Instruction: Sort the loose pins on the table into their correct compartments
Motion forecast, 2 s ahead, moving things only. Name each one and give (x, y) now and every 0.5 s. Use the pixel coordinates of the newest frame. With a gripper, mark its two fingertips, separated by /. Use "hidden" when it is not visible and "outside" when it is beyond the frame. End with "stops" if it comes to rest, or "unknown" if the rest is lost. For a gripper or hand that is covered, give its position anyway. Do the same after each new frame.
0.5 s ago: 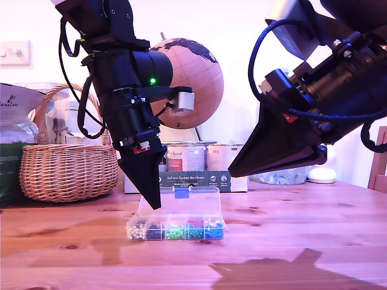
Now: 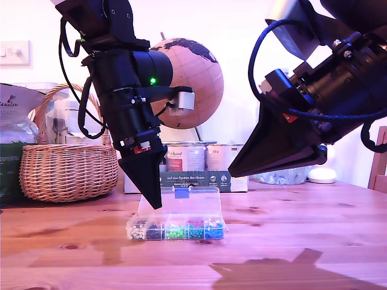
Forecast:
left gripper: (156, 209)/(160, 207) (157, 201)/(160, 199) (181, 117)/(183, 114) (138, 112)/(141, 109) (90, 99)/(93, 95)
right gripper: (233, 176)/(229, 170) (232, 173)/(228, 167) (246, 138)/(243, 132) (296, 101)/(294, 97) (348, 62)/(345, 57)

